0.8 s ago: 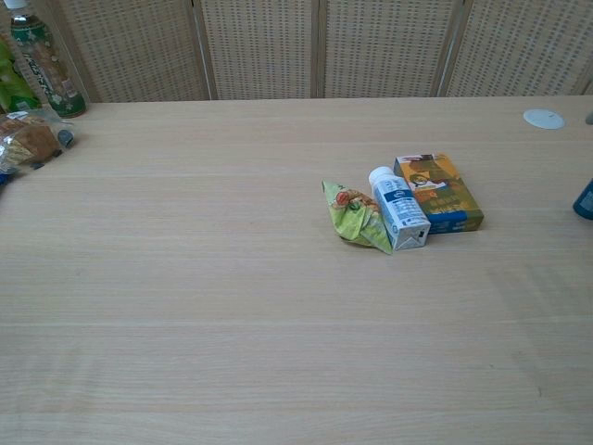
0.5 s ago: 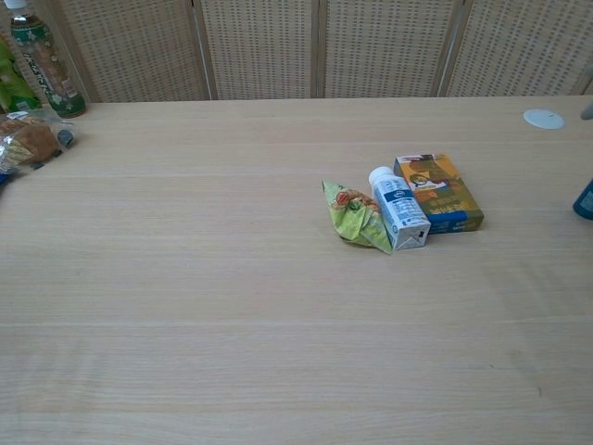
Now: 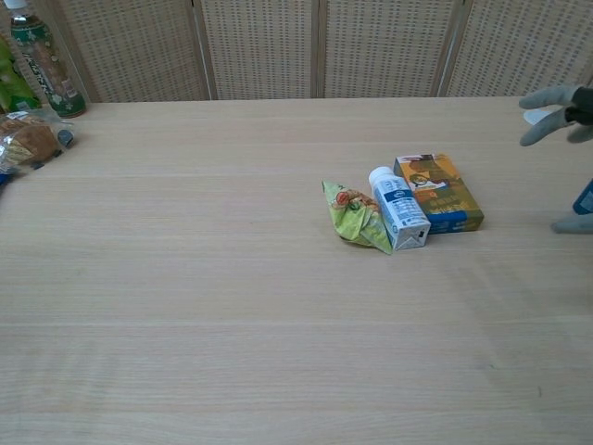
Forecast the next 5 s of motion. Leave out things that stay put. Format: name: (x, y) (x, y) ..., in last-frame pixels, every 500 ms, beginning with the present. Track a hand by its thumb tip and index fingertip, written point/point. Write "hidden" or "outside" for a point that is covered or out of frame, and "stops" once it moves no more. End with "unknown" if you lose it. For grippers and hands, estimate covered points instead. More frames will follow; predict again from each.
green snack packet: (357, 217) (357, 217) (357, 217) (357, 217) (356, 217) (350, 218) (344, 219) stops
white and blue drink carton: (399, 210) (399, 210) (399, 210) (399, 210) (397, 208) (390, 207) (397, 212) (418, 220) (423, 221) (420, 227) (416, 236)
five-fingered robot hand: (552, 226)/(520, 104) (453, 242)/(425, 132) (402, 237)/(384, 136) (395, 226)/(382, 133) (384, 230)/(370, 142) (368, 238)/(353, 152) (375, 237)/(357, 150) (397, 232)/(373, 143) (402, 232)/(384, 145) (396, 246)/(378, 160) (387, 260)/(365, 173)

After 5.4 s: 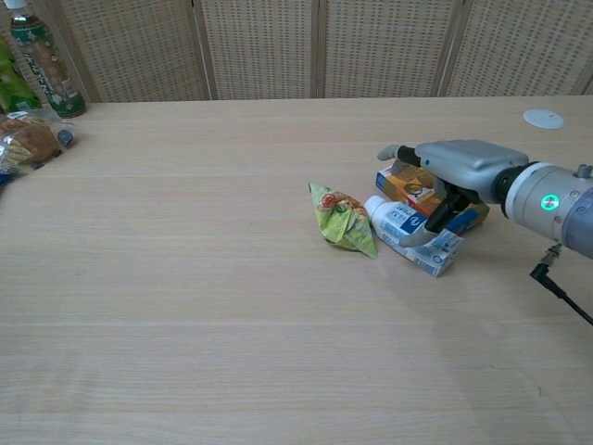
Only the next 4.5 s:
green snack packet: (342, 220) (341, 220) (339, 222) (337, 223) (337, 223) (337, 223) (335, 224) stops
white and blue drink carton: (415, 236) (413, 238) (411, 241) (414, 234) (416, 225) (416, 225) (415, 228) (412, 234) (413, 256) (418, 253)
orange and blue box: (433, 197) (431, 201) (430, 208) (445, 207) (459, 205) stops
five-fingered robot hand: (399, 243)/(378, 157) (399, 266)/(377, 179) (403, 272)/(375, 182) (409, 248)/(390, 166) (411, 224)/(400, 146) (398, 241)/(390, 159) (394, 263)/(385, 180) (397, 279)/(385, 192) (404, 278)/(378, 189) (404, 266)/(392, 210)

